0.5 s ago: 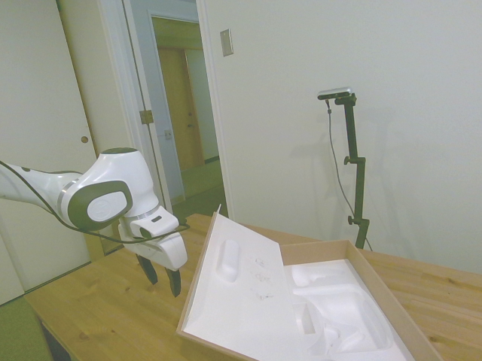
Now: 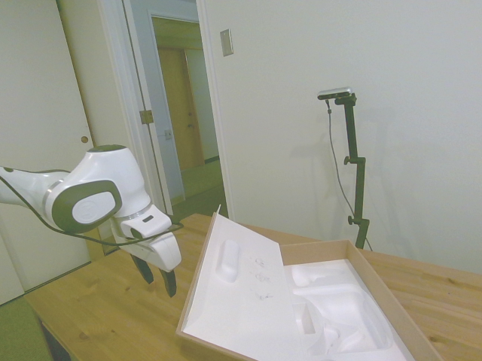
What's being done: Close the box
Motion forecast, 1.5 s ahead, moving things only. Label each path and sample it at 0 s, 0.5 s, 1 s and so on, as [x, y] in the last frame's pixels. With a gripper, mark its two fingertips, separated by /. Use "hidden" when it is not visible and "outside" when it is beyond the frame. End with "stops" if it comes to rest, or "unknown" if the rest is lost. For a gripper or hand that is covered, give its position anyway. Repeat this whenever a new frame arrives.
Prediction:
brown cardboard box with hinged lid: [303, 301] [307, 300] [334, 296] [353, 302]
robot gripper: [172, 296]/[150, 283] [198, 289]/[176, 270] [271, 288]/[236, 265] [273, 279]/[241, 254]

